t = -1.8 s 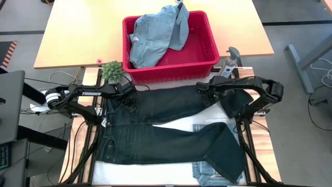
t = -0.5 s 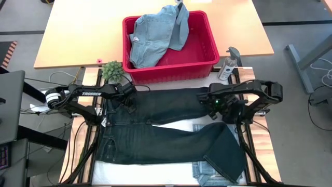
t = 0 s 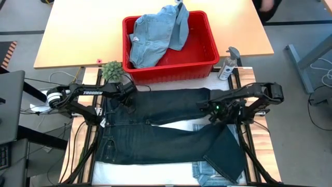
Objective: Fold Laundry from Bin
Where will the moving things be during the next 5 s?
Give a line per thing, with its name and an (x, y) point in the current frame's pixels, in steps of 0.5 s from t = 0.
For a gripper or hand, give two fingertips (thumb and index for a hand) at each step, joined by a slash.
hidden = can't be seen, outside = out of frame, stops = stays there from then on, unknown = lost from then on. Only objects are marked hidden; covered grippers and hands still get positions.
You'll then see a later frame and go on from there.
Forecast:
human hand: (261, 9)/(265, 11) (262, 14)/(265, 18) (282, 60)/(286, 64) (300, 93)/(306, 99) (309, 130)/(314, 137) outside outside outside outside outside outside
robot's left gripper: (130, 104)/(130, 104) (148, 99)/(148, 99) (136, 105)/(136, 105) (132, 108)/(132, 108) stops
robot's right gripper: (227, 119)/(230, 117) (219, 114)/(223, 109) (208, 103)/(213, 99) (221, 100)/(225, 96) (215, 98)/(218, 95) (226, 112)/(228, 109) (225, 120)/(226, 115) (217, 110)/(219, 104) (228, 105)/(228, 105) (229, 98)/(229, 98) (221, 90)/(221, 90)

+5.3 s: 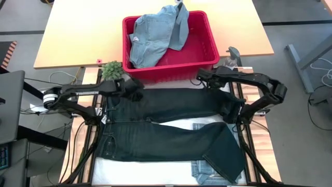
robot's left gripper: (144, 97)/(144, 97) (101, 69)/(101, 69) (94, 84)/(94, 84) (97, 84)/(97, 84) (131, 112)/(131, 112) (118, 146)/(118, 147) (114, 159)/(109, 166) (116, 151)/(113, 158) (111, 155)/(109, 162) (111, 160)/(109, 167) (111, 156)/(110, 162)
robot's right gripper: (216, 85)/(217, 84) (212, 83)/(213, 83) (202, 90)/(203, 89) (189, 115)/(190, 114) (206, 159)/(206, 158) (195, 168)/(195, 161) (191, 170)/(190, 159) (189, 167)/(188, 156) (185, 162)/(185, 152) stops

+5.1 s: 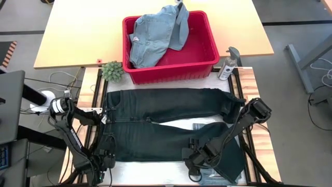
dark blue jeans: (172, 128) (172, 128) (172, 128) (172, 128) (172, 128) (172, 127) (171, 123) (171, 116) (171, 110) (172, 107) (172, 106)
robot's left gripper: (111, 156)/(110, 162) (112, 154)/(111, 160) (110, 154)/(110, 155) (110, 155)/(110, 155) (111, 157)/(111, 157) (115, 145)/(115, 145) (115, 132)/(115, 132) (119, 115)/(119, 115) (120, 102)/(120, 102) (113, 102)/(113, 102) (113, 95)/(113, 95)
robot's right gripper: (186, 164)/(186, 153) (186, 167)/(186, 157) (187, 167)/(188, 157) (190, 158)/(190, 158) (189, 158)/(189, 158) (190, 143)/(190, 143) (191, 135)/(191, 134) (187, 111)/(187, 110) (188, 92)/(188, 92) (189, 90)/(189, 90) (192, 87)/(192, 87)

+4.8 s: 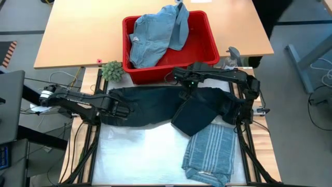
robot's left gripper: (112, 98)/(112, 98) (119, 93)/(119, 94) (118, 92)/(122, 96) (132, 102)/(135, 105) (132, 104)/(133, 106) (129, 110)/(130, 111) stops
robot's right gripper: (191, 89)/(191, 88) (193, 87)/(193, 87) (192, 87)/(193, 87) (192, 87)/(192, 87) (195, 84)/(196, 83) (193, 85)/(196, 81) (199, 98)/(202, 92) (199, 107)/(201, 102) (197, 105)/(198, 103) (195, 97)/(195, 96) (193, 102)/(196, 96)

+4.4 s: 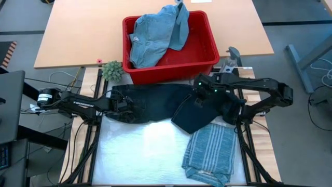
robot's left gripper: (128, 111)/(129, 112) (129, 111)/(130, 112) (128, 111)/(129, 112) (128, 111)/(129, 112) (126, 112)/(127, 113) (123, 111)/(124, 113) (125, 110)/(126, 112) (142, 107)/(142, 107) (146, 112)/(146, 112) stops
robot's right gripper: (196, 97)/(196, 97) (194, 102)/(197, 95) (196, 101)/(196, 101) (224, 84)/(225, 83) (237, 79)/(238, 79) (241, 77)/(242, 77) (247, 64)/(252, 64) (203, 82)/(203, 82) (179, 111)/(179, 108) (179, 120)/(178, 110) (181, 115)/(182, 109)

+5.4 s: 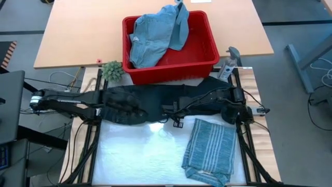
dark blue jeans: (172, 101) (170, 100) (167, 97) (169, 80) (171, 73) (166, 83) (157, 100) (149, 117) (145, 124) stops
light blue striped folded garment: (210, 153) (210, 153) (206, 155) (201, 154) stops
robot's left gripper: (148, 114)/(148, 114) (129, 98)/(129, 98) (133, 111)/(133, 111) (138, 104)/(138, 104) (138, 101)/(138, 101) (135, 104)/(135, 104) (114, 104)/(114, 104) (112, 102)/(112, 102) (113, 102)/(113, 102) (115, 103)/(115, 103) (116, 102)/(116, 102)
robot's right gripper: (179, 112)/(179, 112) (165, 92)/(165, 92) (160, 76)/(160, 76) (167, 52)/(167, 51) (178, 34)/(178, 34) (154, 67)/(154, 67) (119, 138)/(119, 136) (153, 139)/(152, 130) (180, 165)/(180, 165) (183, 163)/(183, 162) (185, 133)/(185, 133)

